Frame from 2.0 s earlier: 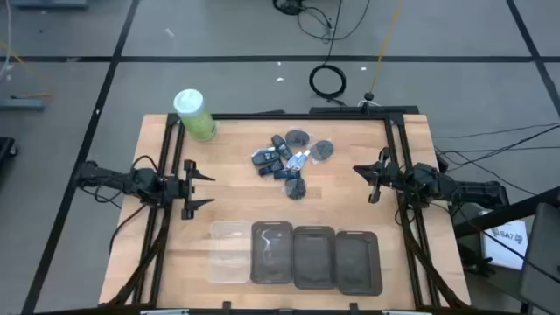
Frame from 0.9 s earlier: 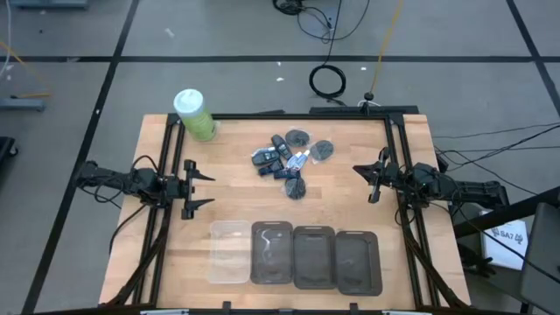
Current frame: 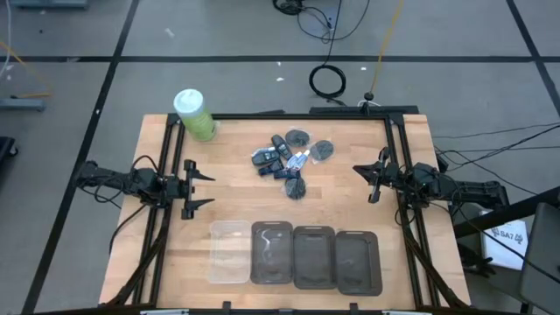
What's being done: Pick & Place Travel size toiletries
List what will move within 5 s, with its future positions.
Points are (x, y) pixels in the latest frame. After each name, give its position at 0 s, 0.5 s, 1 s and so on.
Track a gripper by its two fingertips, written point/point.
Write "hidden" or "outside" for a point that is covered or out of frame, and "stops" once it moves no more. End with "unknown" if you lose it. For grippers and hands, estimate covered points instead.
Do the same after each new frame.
robot's right gripper: (354, 167)/(354, 167) (354, 167)/(354, 167) (356, 165)/(357, 165) (364, 152)/(364, 151) (337, 132)/(346, 125) (323, 143)/(332, 137) (323, 150)/(332, 145) (324, 151)/(331, 147) (327, 150)/(329, 148) (328, 145)/(328, 145) (326, 142)/(328, 141)

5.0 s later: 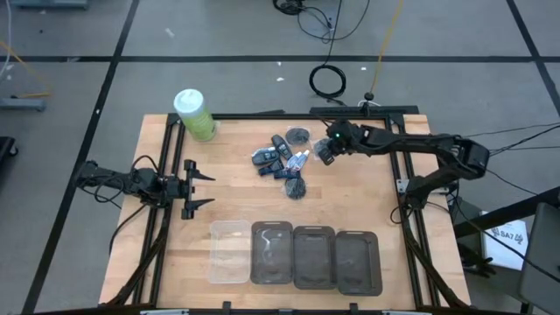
round dark item in clear wrapper: (322, 150) (321, 148) (320, 147) (319, 147) (319, 149) (322, 166) (336, 209) (355, 251) (356, 261) stops
robot's right gripper: (326, 142)/(328, 141) (324, 148)/(333, 142) (326, 151)/(332, 148) (329, 151)/(329, 151) (326, 146)/(326, 146) (325, 159)/(325, 159) (348, 213)/(348, 213) (368, 250)/(368, 250) (367, 260)/(367, 260) (368, 262)/(366, 258) (351, 241)/(347, 235)

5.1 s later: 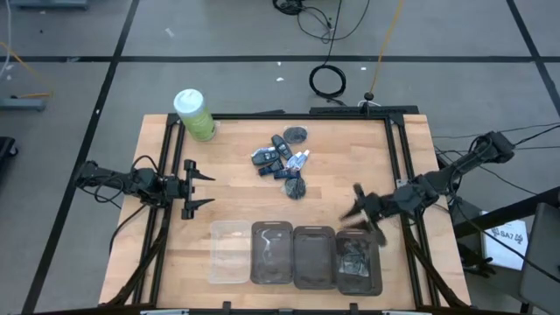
round dark item in clear wrapper: (295, 187) (295, 187) (295, 187) (295, 187) (296, 187) (297, 187) (297, 187) (297, 187) (301, 185) (308, 182) (325, 179)
robot's right gripper: (343, 225)/(340, 218) (318, 171)/(322, 159) (295, 177)/(299, 165) (292, 185)/(296, 174) (295, 190)/(299, 180) (300, 191)/(304, 183) (302, 190)/(303, 187) (303, 189)/(303, 189) (304, 187)/(304, 187) (309, 182)/(309, 182) (328, 180)/(328, 180)

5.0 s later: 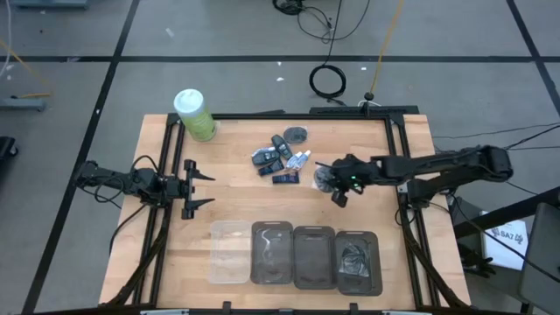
round dark item in clear wrapper: (324, 179) (336, 180) (338, 181) (338, 184) (335, 203) (343, 230) (350, 254) (353, 265) (353, 263) (355, 274) (356, 275)
robot's right gripper: (327, 180)/(327, 180) (340, 181)/(340, 181) (345, 185)/(345, 185) (343, 184)/(343, 184) (342, 203)/(342, 203) (353, 230)/(353, 230) (362, 261)/(362, 261) (365, 271)/(365, 271) (366, 268)/(366, 267) (364, 267)/(364, 263) (355, 257)/(354, 252)

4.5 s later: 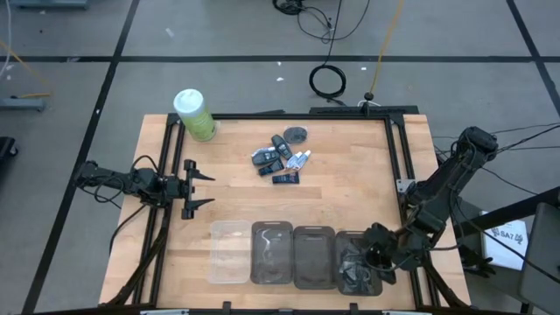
robot's right gripper: (364, 267)/(363, 262) (354, 256)/(353, 251) (344, 243)/(343, 238) (334, 220)/(334, 215) (322, 203)/(322, 198) (314, 187)/(314, 182) (320, 161)/(322, 157) (331, 132)/(334, 128) (341, 116)/(344, 114) (328, 102)/(331, 100) (299, 110)/(301, 106)

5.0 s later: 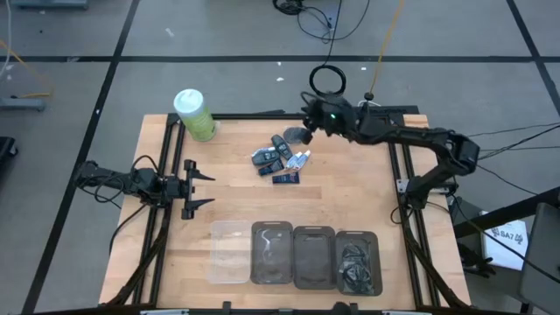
robot's right gripper: (299, 110)/(301, 106) (300, 123)/(302, 120) (300, 136)/(308, 130) (300, 138)/(307, 132) (300, 137)/(308, 131) (296, 127)/(305, 122) (297, 126)/(305, 121) (298, 126)/(306, 122) (301, 126)/(302, 125) stops

